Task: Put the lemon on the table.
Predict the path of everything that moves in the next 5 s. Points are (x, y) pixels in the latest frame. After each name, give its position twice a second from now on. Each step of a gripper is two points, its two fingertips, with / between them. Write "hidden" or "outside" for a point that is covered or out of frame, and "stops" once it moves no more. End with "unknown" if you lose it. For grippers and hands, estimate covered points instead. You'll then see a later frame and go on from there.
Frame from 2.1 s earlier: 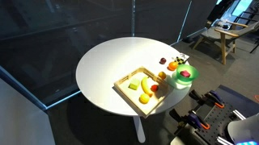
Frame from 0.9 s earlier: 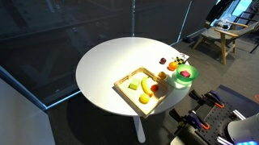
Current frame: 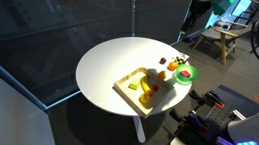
gripper: (191, 30)/(183, 37) (178, 41)/(173, 48) (176, 48)/(171, 55) (176, 49)/(171, 56) (174, 51)/(169, 58) (167, 60)/(164, 68) (160, 66)/(158, 75) (153, 74)/(152, 84) (152, 82)/(149, 93) (151, 88)/(146, 98) (149, 89)/(144, 99)

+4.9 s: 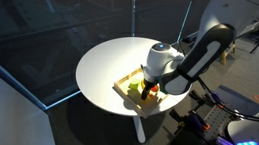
yellow lemon: (144, 98) (145, 98) (145, 99) (146, 96) (147, 93) (150, 88) (154, 79) (155, 70) (155, 61) (154, 56) (152, 57)
gripper: (149, 89)/(144, 99) (147, 90)/(143, 101) (147, 91)/(142, 101) (146, 93)/(143, 100) (148, 89)/(145, 96) (151, 84)/(148, 90) (156, 77)/(152, 82) (156, 67)/(152, 72) (157, 59)/(152, 62) (157, 54)/(152, 57) (154, 55)/(149, 57)

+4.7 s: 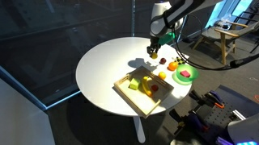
yellow lemon: (154, 56) (151, 57) (149, 60) (148, 64) stops
gripper: (156, 54)/(151, 57) (153, 56)/(148, 58) (151, 60)/(147, 63) (150, 62)/(146, 64) (151, 61)/(145, 65) (151, 59)/(144, 64) (149, 57)/(142, 62) (151, 58)/(144, 63) (156, 58)/(149, 64) (161, 56)/(153, 63) (165, 53)/(157, 60)

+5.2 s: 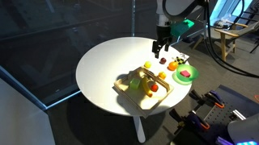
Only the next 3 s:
gripper: (167, 51)/(158, 58) (169, 46)/(159, 52) (172, 43)/(161, 49) (175, 43)/(165, 49) (179, 43)/(169, 49) (183, 44)/(172, 50) (183, 44)/(173, 50)

